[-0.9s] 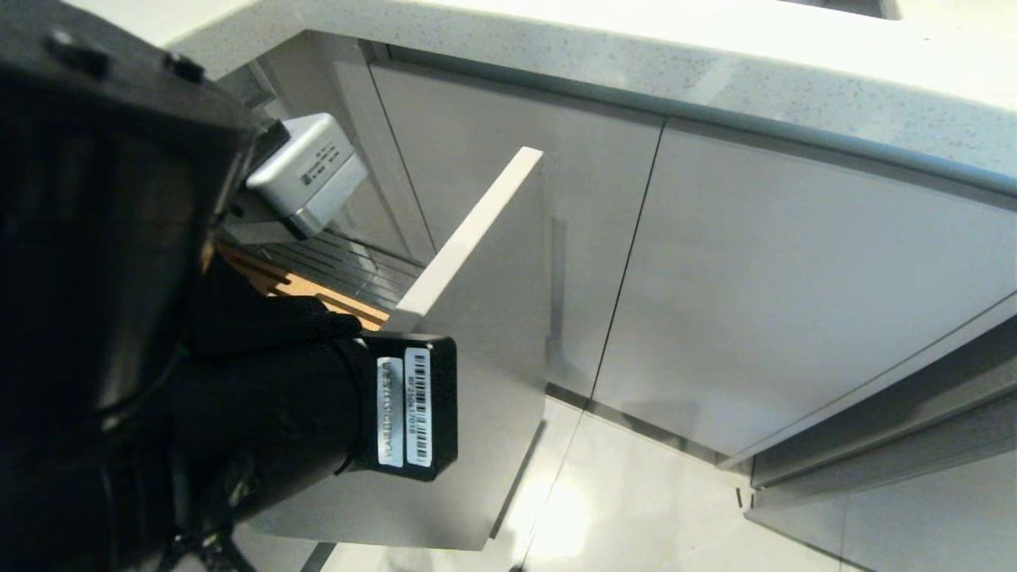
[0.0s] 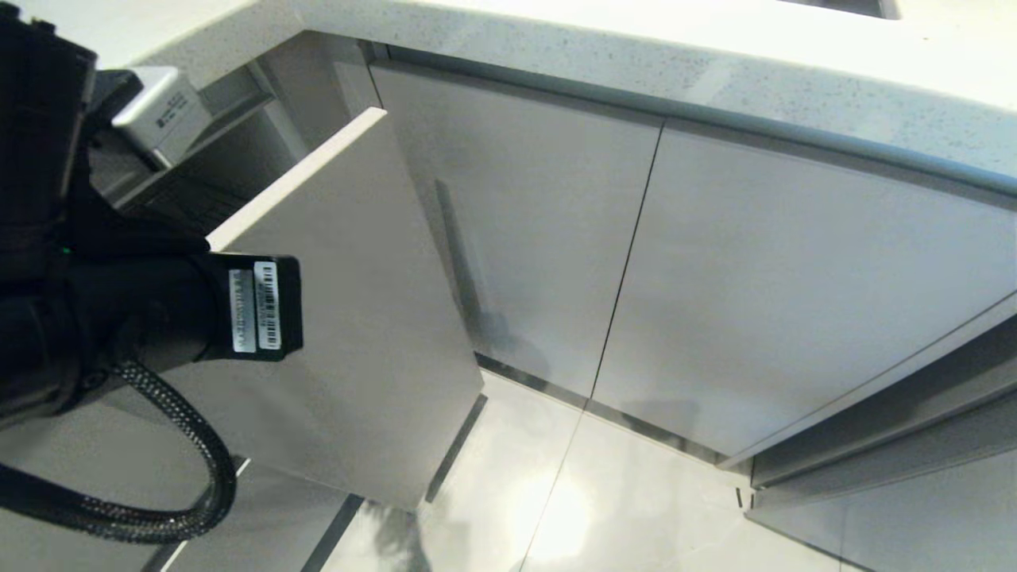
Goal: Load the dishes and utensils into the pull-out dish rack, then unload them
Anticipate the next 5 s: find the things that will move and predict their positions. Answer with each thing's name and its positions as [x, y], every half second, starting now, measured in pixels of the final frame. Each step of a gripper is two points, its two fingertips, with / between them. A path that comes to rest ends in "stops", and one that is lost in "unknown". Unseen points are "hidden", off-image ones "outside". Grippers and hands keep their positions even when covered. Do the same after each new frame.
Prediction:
grey pull-out dish rack drawer: [310, 318] [259, 292] [242, 283] [242, 283] [242, 283] [242, 283] [242, 283] [242, 283] [242, 284] [246, 288] [281, 321]
robot's left gripper: [279, 277]/[282, 277] [120, 251]/[123, 251] [110, 253]/[113, 253] outside outside outside outside outside outside stops

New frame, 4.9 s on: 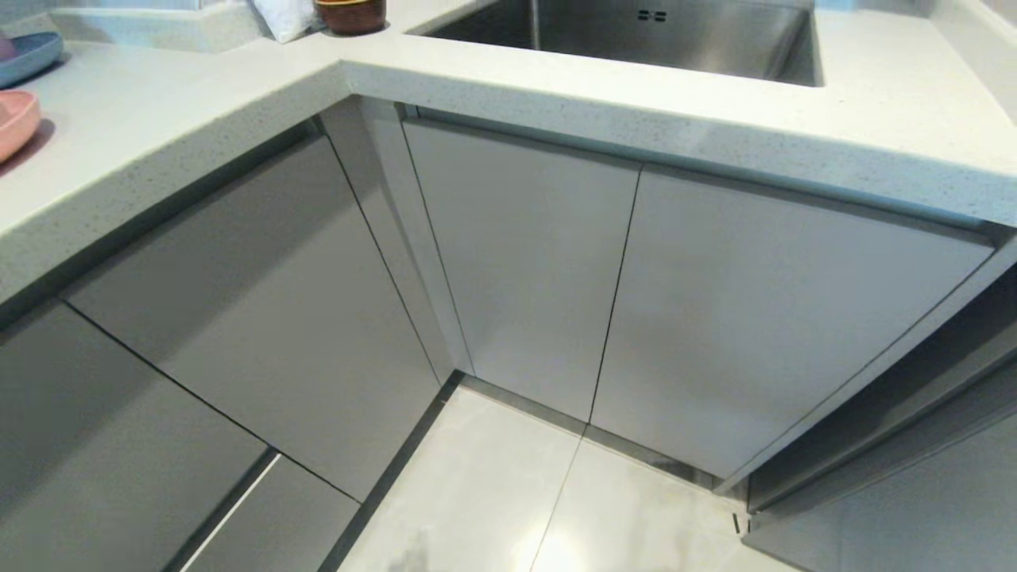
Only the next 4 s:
grey pull-out dish rack drawer: [277, 318] [312, 343] [334, 368] [352, 393] [365, 416] [373, 431] stops

